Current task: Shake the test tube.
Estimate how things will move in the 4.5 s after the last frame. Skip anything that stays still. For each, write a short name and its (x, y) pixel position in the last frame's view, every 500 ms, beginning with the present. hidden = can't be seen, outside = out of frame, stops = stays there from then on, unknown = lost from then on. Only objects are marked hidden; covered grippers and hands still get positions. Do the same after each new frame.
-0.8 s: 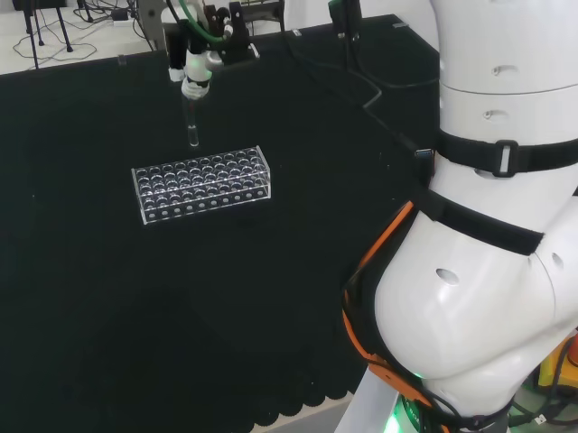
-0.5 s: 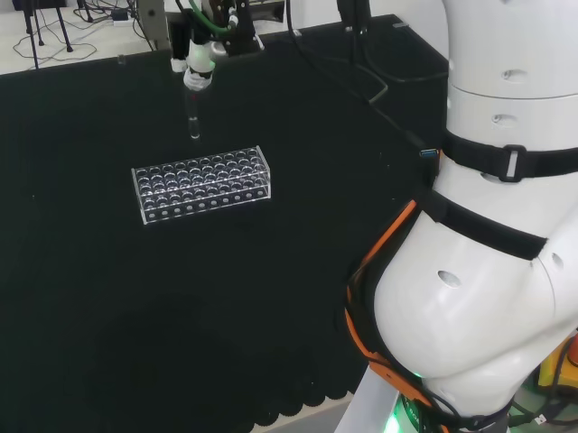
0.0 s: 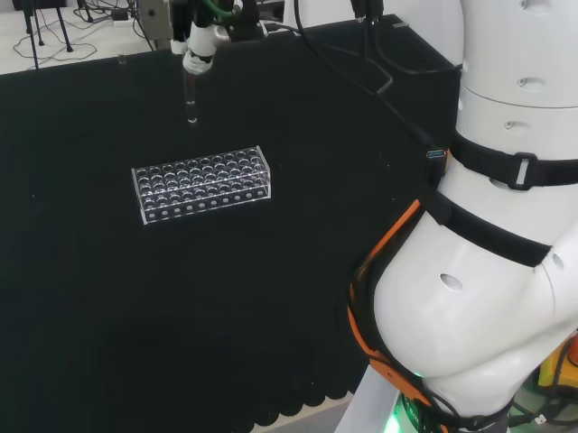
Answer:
clear glass test tube: (190, 87) (164, 79) (197, 83) (253, 85) (254, 83) (219, 84) (178, 87) (198, 92) (225, 95) (222, 94)
robot's hand: (202, 60) (170, 49) (203, 55) (264, 59) (272, 55) (229, 56) (182, 59) (200, 65) (244, 65) (241, 65)

